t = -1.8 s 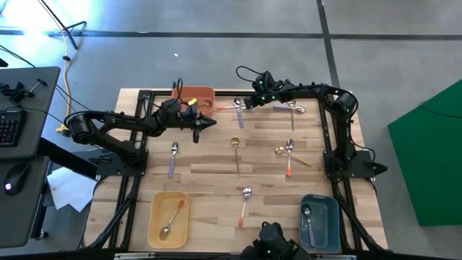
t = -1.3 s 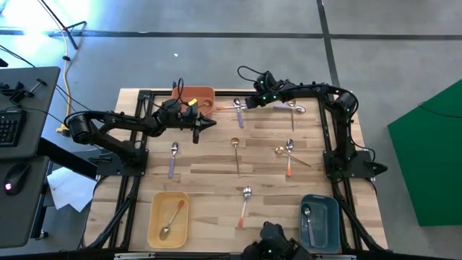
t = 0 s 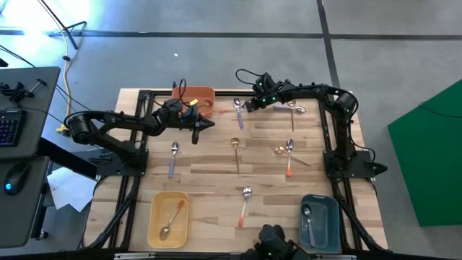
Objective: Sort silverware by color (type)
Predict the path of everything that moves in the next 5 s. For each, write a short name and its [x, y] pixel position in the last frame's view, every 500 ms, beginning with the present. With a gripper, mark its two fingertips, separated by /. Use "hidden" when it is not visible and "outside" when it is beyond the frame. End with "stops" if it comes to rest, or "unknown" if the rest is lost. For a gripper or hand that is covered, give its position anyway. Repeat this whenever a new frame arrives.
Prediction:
orange-handled spoon: [231, 110] [229, 112] [228, 113] [226, 116] [221, 122] [218, 129] [212, 140] [199, 170] [191, 201] [178, 213] [170, 215]
robot's left gripper: [215, 124]/[215, 124] [214, 119]/[214, 119] [213, 117]/[214, 119] [216, 117]/[218, 125] [217, 121]/[219, 125] [218, 130]/[218, 130] [212, 141]/[212, 141] [197, 173]/[197, 173] [187, 211]/[187, 211] [177, 221]/[177, 221] [165, 216]/[165, 216]
robot's right gripper: [249, 107]/[250, 106] [249, 106]/[249, 106] [254, 98]/[254, 98] [240, 112]/[240, 112] [232, 120]/[232, 120] [231, 123]/[231, 122] [236, 129]/[238, 122] [242, 138]/[242, 138] [242, 143]/[242, 143] [242, 149]/[242, 149] [242, 149]/[242, 149]

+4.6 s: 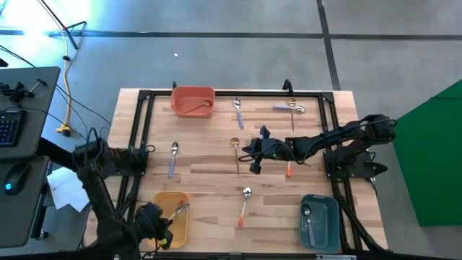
robot's left gripper: [172, 220]/[172, 220] [165, 213]/[165, 213] [169, 212]/[169, 212] [167, 214]/[168, 215] [167, 213]/[169, 219] [183, 203]/[183, 205] [213, 183]/[213, 183] [221, 147]/[221, 147] [213, 121]/[213, 121] [210, 115]/[210, 115] [209, 116]/[209, 116]
robot's right gripper: [242, 149]/[242, 149] [242, 149]/[242, 149] [242, 149]/[242, 149] [242, 149]/[242, 149] [242, 149]/[242, 149] [241, 149]/[241, 149] [240, 142]/[240, 142] [256, 131]/[256, 130] [273, 112]/[277, 105] [277, 111]/[279, 103] [275, 107]/[278, 99]

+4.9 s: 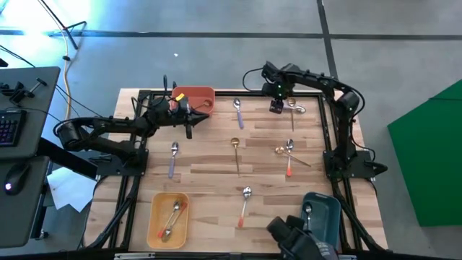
purple-handled spoon: [289, 108] [289, 108] [289, 108] [289, 108] [289, 108] [289, 108] [283, 107] [266, 114] [260, 142] [273, 180] [303, 214]
robot's left gripper: [209, 115]/[209, 115] [209, 116]/[209, 116] [209, 119]/[209, 119] [209, 119]/[209, 119] [209, 119]/[209, 119] [208, 119]/[208, 120] [208, 120]/[208, 120] [208, 121]/[208, 121] stops
robot's right gripper: [276, 108]/[278, 100] [276, 105]/[278, 98] [275, 109]/[277, 102] [275, 111]/[277, 104] [278, 113]/[279, 105] [276, 111]/[277, 105] [273, 106]/[273, 105] [255, 110]/[255, 109] [243, 126]/[243, 125] [261, 165]/[261, 165] [301, 194]/[301, 194]

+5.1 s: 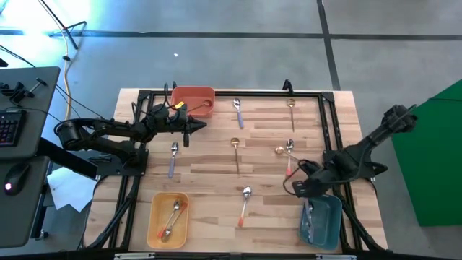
gold spoon: [292, 156] [292, 156] [292, 156] [292, 156] [292, 156] [292, 156] [292, 156] [292, 156] [284, 154] [264, 149] [245, 144]
robot's left gripper: [207, 124]/[207, 124] [207, 125]/[207, 125] [207, 125]/[207, 125] [207, 125]/[207, 125] [207, 125]/[207, 125] [207, 124]/[207, 124] [207, 124]/[207, 124] [207, 124]/[207, 124] [208, 125]/[208, 125] [215, 133]/[215, 134] [226, 136]/[225, 144]
robot's right gripper: [306, 196]/[306, 196] [313, 206]/[314, 206] [312, 202]/[317, 201] [301, 197]/[302, 197] [307, 179]/[308, 178] [296, 160]/[300, 154] [294, 157]/[297, 151] [296, 158]/[297, 156] [293, 151]/[293, 150] [261, 134]/[261, 134] [238, 139]/[238, 139]

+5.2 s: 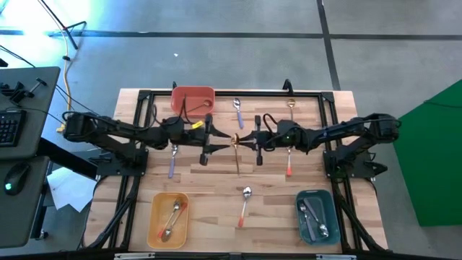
gold spoon: [237, 142] [236, 142] [232, 132] hidden [198, 106] [198, 108] stops
robot's left gripper: [232, 138]/[231, 146] [244, 143]/[243, 148] [241, 132]/[241, 132] [212, 100]/[212, 100] [200, 99]/[200, 99] [200, 102]/[200, 103] [200, 95]/[201, 99] [205, 105]/[206, 106] [204, 118]/[204, 119] stops
robot's right gripper: [235, 141]/[235, 141] [235, 142]/[235, 142] [236, 137]/[236, 135] [241, 126]/[242, 121] [243, 127]/[243, 123] [243, 127]/[244, 124] [245, 125]/[247, 119] [259, 125]/[263, 119] [256, 124]/[260, 117] [255, 125]/[259, 118] [246, 124]/[251, 118]

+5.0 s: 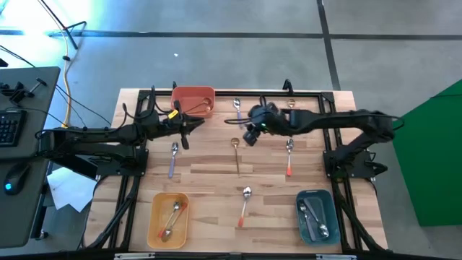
purple-handled spoon: [239, 113] [239, 113] [239, 113] [246, 117] [261, 136] [276, 154] [297, 186] [314, 211] [319, 214] stops
robot's left gripper: [205, 119]/[205, 121] [205, 120]/[205, 121] [205, 120]/[205, 122] [205, 121]/[205, 122] [205, 121]/[205, 123] [205, 121]/[205, 123] [205, 121]/[205, 123] [205, 122]/[205, 123] [204, 122]/[204, 124] [197, 125]/[197, 127] [197, 128]/[197, 129]
robot's right gripper: [246, 124]/[251, 118] [239, 111]/[244, 107] [235, 112]/[240, 108] [244, 112]/[246, 111] [254, 118]/[254, 117] [270, 148]/[270, 147] [312, 190]/[313, 190] [316, 206]/[317, 206] [317, 209]/[319, 208] [317, 205]/[323, 201] [296, 171]/[302, 167]

